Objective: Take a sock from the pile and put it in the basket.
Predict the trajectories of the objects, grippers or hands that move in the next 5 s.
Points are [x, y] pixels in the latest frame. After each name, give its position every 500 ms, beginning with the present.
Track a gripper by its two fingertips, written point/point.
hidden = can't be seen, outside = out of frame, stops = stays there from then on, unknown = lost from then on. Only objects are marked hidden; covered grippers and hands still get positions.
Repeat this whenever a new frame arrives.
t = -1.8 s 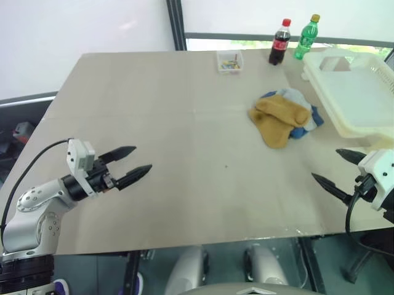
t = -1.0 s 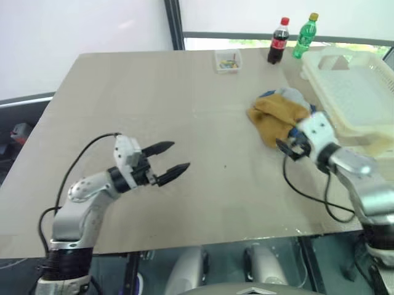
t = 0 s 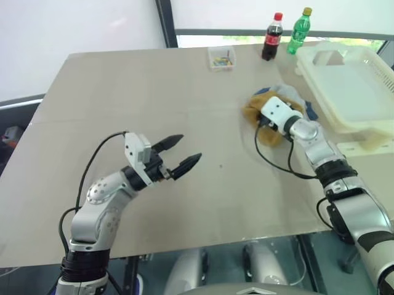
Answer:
mustard yellow sock: [275, 106] [273, 106] [252, 117] [219, 147] [199, 170] [206, 169] [208, 169] [214, 165] [220, 162] [219, 158] [192, 141]
left gripper: [183, 135]/[202, 154] [182, 135]/[200, 153] [180, 134]/[199, 152] [166, 137]/[184, 155] [151, 144]/[166, 163] [167, 154]/[183, 171] [168, 158]/[184, 175] [170, 158]/[186, 174] [186, 161]/[194, 168] [193, 158]/[196, 159] [183, 142]/[186, 145]
right gripper: [259, 115]/[275, 104] [260, 114]/[269, 107] [245, 120]/[250, 117] [217, 151]/[220, 147] [191, 185]/[191, 166] [216, 170]/[222, 154] [227, 168]/[231, 161] [233, 171]/[238, 158] [241, 176]/[248, 159] [253, 183]/[266, 160] [263, 186]/[281, 160]

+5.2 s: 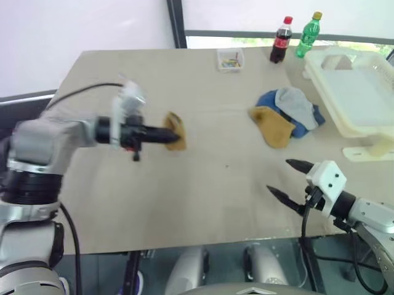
mustard yellow sock: [175, 132] [228, 158] [234, 158] [237, 162] [232, 178] [234, 187] [236, 190] [235, 184] [242, 181] [246, 180] [247, 176]
left gripper: [177, 135]/[180, 138] [241, 174]/[244, 177] [230, 149]/[236, 155] [221, 141]/[227, 145] [205, 166]/[209, 168] [200, 177]/[208, 181] [193, 162]/[206, 169] [197, 155]/[210, 162] [198, 154]/[211, 162] [204, 157]/[216, 167] [202, 166]/[214, 176]
right gripper: [267, 186]/[286, 160] [269, 184]/[291, 160] [254, 173]/[270, 158] [248, 166]/[254, 163] [246, 177]/[251, 171] [248, 182]/[251, 169] [255, 186]/[261, 162] [254, 186]/[257, 161] [260, 183]/[262, 152] [258, 198]/[261, 168] [261, 190]/[260, 161]

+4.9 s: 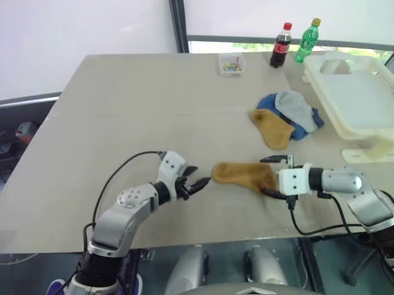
mustard yellow sock: [273, 128] [273, 128] [274, 128] [276, 127] [274, 126] [260, 123] [234, 123] [218, 126] [210, 129] [219, 132] [228, 135]
left gripper: [198, 167]/[211, 178] [215, 160]/[226, 171] [211, 153]/[225, 166] [208, 145]/[223, 161] [204, 135]/[221, 152] [197, 130]/[216, 145] [190, 131]/[210, 144] [186, 132]/[206, 145] [182, 135]/[202, 147] [178, 134]/[199, 145] [175, 134]/[196, 144]
right gripper: [260, 190]/[260, 160] [261, 191]/[259, 161] [263, 173]/[271, 147] [266, 155]/[283, 133] [272, 145]/[283, 134] [251, 132]/[256, 128] [226, 125]/[231, 123] [224, 125]/[228, 122] [223, 126]/[227, 124] [231, 126]/[234, 124] [239, 127]/[241, 124]

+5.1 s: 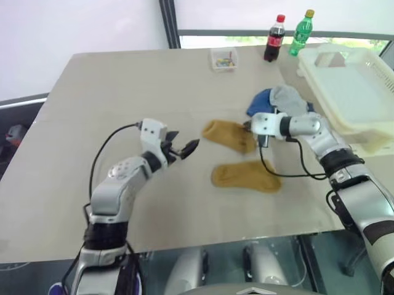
mustard yellow sock: [247, 176] [247, 176] [247, 176] [247, 176] [248, 177] [249, 177] [250, 178] [250, 177] [251, 177] [251, 176] [261, 177]
mustard yellow sock: [230, 135] [231, 136] [232, 136] [240, 139] [244, 170] [246, 169] [248, 168] [249, 173] [249, 174] [249, 173] [261, 174]
left gripper: [179, 132]/[199, 140] [195, 128]/[211, 135] [207, 127]/[218, 131] [215, 132]/[219, 134] [216, 167]/[219, 169] [219, 165]/[223, 167] [223, 167]/[227, 169] [219, 165]/[240, 179] [206, 156]/[219, 167] [223, 166]/[235, 177] [253, 168]/[260, 174]
right gripper: [243, 127]/[244, 124] [245, 135]/[248, 132] [250, 140]/[252, 138] [257, 137]/[259, 135] [268, 172]/[271, 169] [271, 169]/[273, 167] [273, 165]/[276, 163] [272, 178]/[283, 165] [263, 168]/[268, 159] [257, 173]/[261, 169] [263, 175]/[266, 172]

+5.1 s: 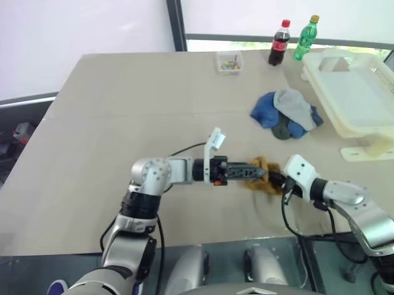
mustard yellow sock: [263, 178] [269, 177] [273, 176] [276, 176] [272, 177] [274, 176] [287, 177] [287, 175] [287, 173] [291, 176] [291, 176]
mustard yellow sock: [263, 175] [269, 174] [273, 174] [276, 174] [279, 175] [280, 174] [288, 176] [288, 173] [288, 172] [292, 176] [291, 176]
left gripper: [260, 168]/[265, 173] [263, 168]/[269, 175] [259, 163]/[266, 174] [254, 159]/[263, 172] [233, 164]/[241, 184] [251, 167]/[262, 179] [283, 165]/[295, 179] [287, 166]/[300, 180] [289, 169]/[302, 183] [277, 172]/[288, 190] [254, 166]/[263, 185]
right gripper: [265, 175]/[268, 172] [270, 174]/[278, 166] [274, 173]/[290, 158] [278, 171]/[301, 150] [269, 170]/[290, 153] [286, 185]/[308, 165] [284, 192]/[305, 172] [284, 189]/[304, 169] [283, 179]/[303, 163] [280, 154]/[301, 149] [280, 177]/[299, 168]

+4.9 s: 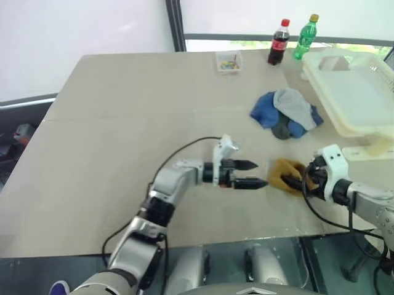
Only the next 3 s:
mustard yellow sock: [291, 176] [288, 176] [286, 171] [360, 82] [359, 103] [359, 106] [354, 106]
mustard yellow sock: [291, 176] [288, 176] [286, 170] [360, 81] [359, 103] [359, 105] [354, 104]
left gripper: [258, 166]/[268, 183] [236, 165]/[239, 194] [235, 152]/[239, 182] [244, 115]/[260, 140] [243, 108]/[262, 131] [234, 111]/[253, 131] [206, 118]/[225, 136]
right gripper: [281, 176]/[300, 168] [279, 178]/[295, 170] [280, 169]/[287, 168] [356, 81]/[360, 79] [352, 102]/[358, 98] [344, 114]/[355, 105] [295, 150]/[323, 133]

